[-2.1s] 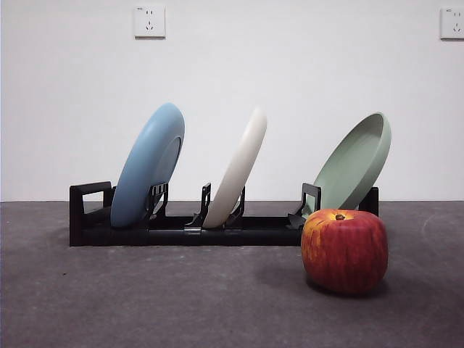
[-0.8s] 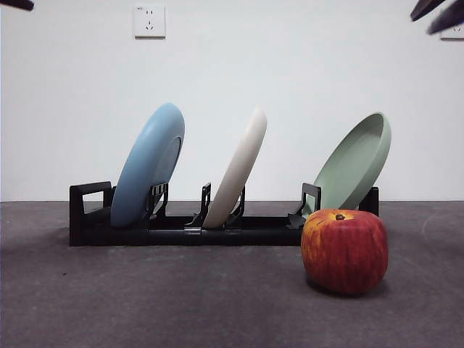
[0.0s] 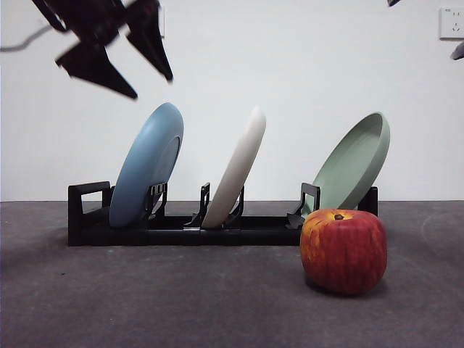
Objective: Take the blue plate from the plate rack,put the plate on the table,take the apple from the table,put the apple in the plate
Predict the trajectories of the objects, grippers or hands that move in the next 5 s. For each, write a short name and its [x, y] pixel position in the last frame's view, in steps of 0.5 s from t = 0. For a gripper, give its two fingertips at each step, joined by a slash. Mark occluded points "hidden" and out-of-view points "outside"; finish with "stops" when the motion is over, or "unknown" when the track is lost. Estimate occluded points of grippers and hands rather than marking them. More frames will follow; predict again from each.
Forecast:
blue plate: [148, 165] [145, 164] [136, 67] [76, 16] [96, 107] [150, 247] [161, 280] stops
red apple: [344, 251] [344, 251] [344, 251] [344, 251] [344, 251] [344, 251] [344, 251] [344, 251] [315, 207] [244, 99] [183, 209]
left gripper: [136, 98]/[172, 80] [152, 118]/[175, 120] [149, 21]/[168, 27] outside outside [218, 228]/[244, 246] [232, 255]/[278, 287] outside outside outside outside
right gripper: [389, 6]/[452, 58] [389, 6]/[452, 58] [389, 6]/[452, 58] [389, 5]/[452, 57] [390, 6]/[452, 57] [390, 5]/[453, 57] [367, 17]/[432, 69] [315, 112]/[386, 141] [268, 185]/[341, 187] [209, 85]/[275, 104] [142, 208]/[215, 200]

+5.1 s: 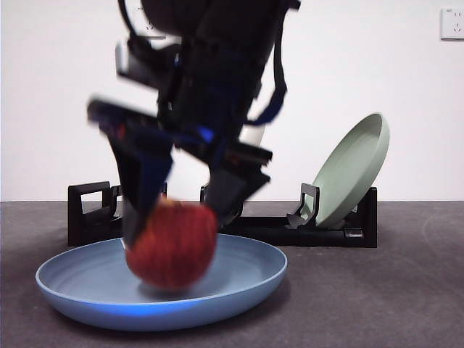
red apple: [171, 244] [169, 253] stops
right gripper: [128, 246]/[204, 231] [118, 241]/[208, 233] outside outside outside [383, 32]/[389, 37] [383, 30]/[390, 36] [384, 30]/[390, 36] [384, 30]/[390, 36] outside outside

